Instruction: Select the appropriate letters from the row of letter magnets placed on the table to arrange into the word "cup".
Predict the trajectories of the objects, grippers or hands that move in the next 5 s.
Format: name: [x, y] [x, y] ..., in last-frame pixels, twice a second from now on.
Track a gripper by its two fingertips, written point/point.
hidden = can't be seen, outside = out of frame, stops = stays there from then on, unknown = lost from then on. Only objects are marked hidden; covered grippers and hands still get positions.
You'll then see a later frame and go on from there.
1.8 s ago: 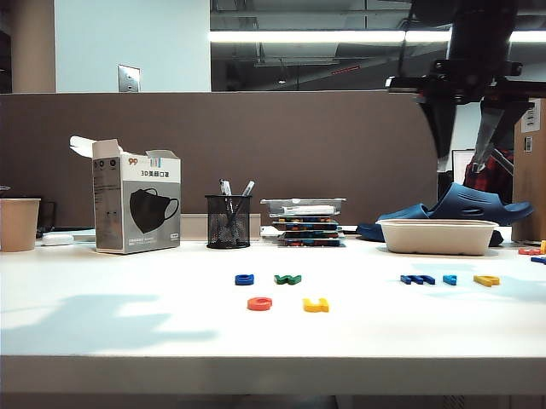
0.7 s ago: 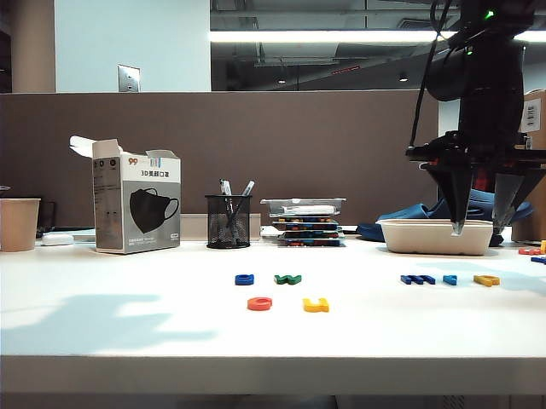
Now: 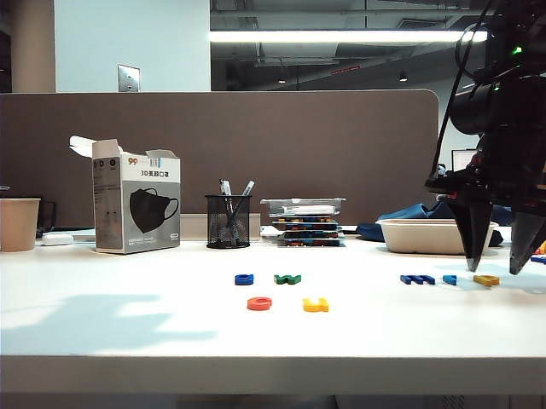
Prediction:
yellow letter p: [487, 280] [487, 280] [487, 280] [487, 280] [487, 280] [487, 280] [487, 280] [487, 280] [486, 279] [483, 263] [490, 255]
robot's right gripper: [475, 270]/[514, 273] [473, 269]/[511, 271] [465, 267]/[504, 269] [464, 278]/[502, 280] [468, 280]/[505, 282] [474, 281]/[503, 282] [479, 282]/[501, 283] [479, 282]/[501, 283] [483, 282]/[500, 283] [478, 264]/[496, 265] [485, 256]/[504, 257]

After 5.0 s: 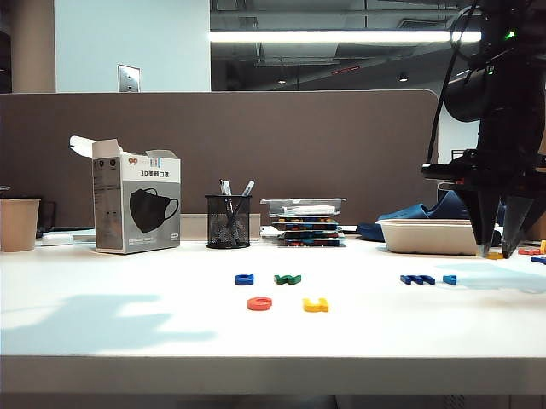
yellow letter p: [491, 255] [470, 235] [439, 231] [404, 239] [391, 277] [377, 287] [368, 295] [369, 303] stops
robot's right gripper: [485, 256]/[504, 257] [459, 240]/[479, 242] [444, 238]/[465, 240] [393, 235]/[414, 238] [378, 273]/[401, 275] [355, 290]/[379, 293] [354, 291]/[377, 293] [356, 304]/[380, 307] [357, 304]/[380, 307] [351, 303]/[384, 307] [349, 303]/[385, 307]

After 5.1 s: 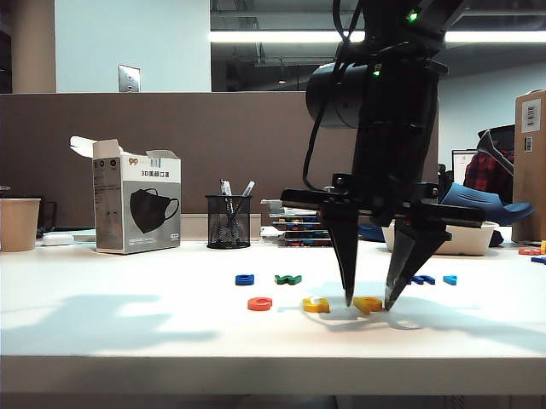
robot's right gripper: [349, 303]/[385, 307] [351, 303]/[393, 308] [343, 302]/[390, 309] [338, 272]/[381, 277] [359, 207]/[395, 208] [482, 92]/[482, 92] outside outside stops

